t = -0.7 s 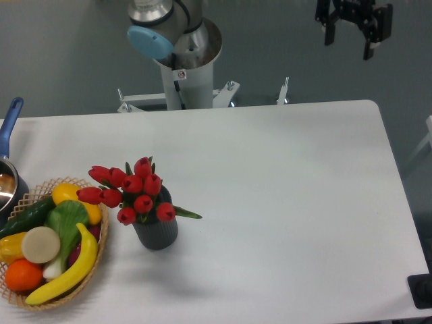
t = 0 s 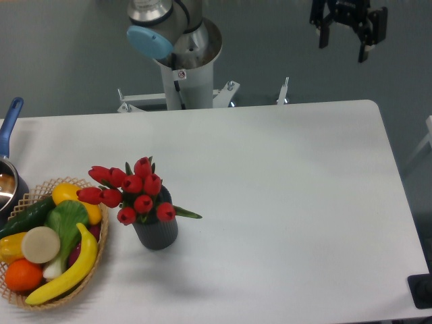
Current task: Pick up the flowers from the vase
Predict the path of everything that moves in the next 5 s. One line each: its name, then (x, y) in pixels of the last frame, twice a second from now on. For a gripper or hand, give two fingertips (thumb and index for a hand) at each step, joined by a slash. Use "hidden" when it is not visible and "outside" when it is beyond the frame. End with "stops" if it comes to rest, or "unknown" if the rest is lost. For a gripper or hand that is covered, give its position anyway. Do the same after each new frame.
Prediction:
gripper: (359, 59)/(323, 46) (340, 79)/(300, 68) (309, 117)/(268, 106) (265, 150)/(229, 132) (227, 172)/(194, 148) (198, 185)/(169, 157) (183, 200)/(157, 171) (173, 203)/(148, 173) (165, 207)/(140, 176) (161, 211)/(135, 178) (156, 213)/(132, 180)

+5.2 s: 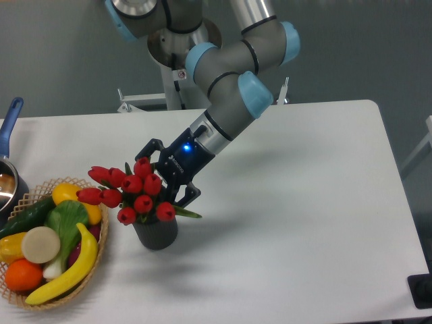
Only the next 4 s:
red tulip bouquet: (133, 194) (131, 192) (130, 190) (125, 176) (118, 160) (147, 140) (226, 119) (291, 113) (356, 107)
dark gray ribbed vase: (155, 219) (155, 219) (155, 219) (154, 219) (152, 218) (152, 227) (154, 241) (163, 246) (172, 251)
human hand: outside outside outside outside (177, 219)/(143, 240) (177, 226)/(144, 249) (178, 238)/(146, 263) outside outside
gripper: (154, 213)/(132, 184) (147, 209)/(134, 191) (148, 207)/(135, 189) (146, 199)/(130, 181) (137, 183)/(119, 164) (138, 169)/(115, 149) (234, 144)/(205, 129) (346, 122)/(314, 115) (381, 123)/(350, 118)

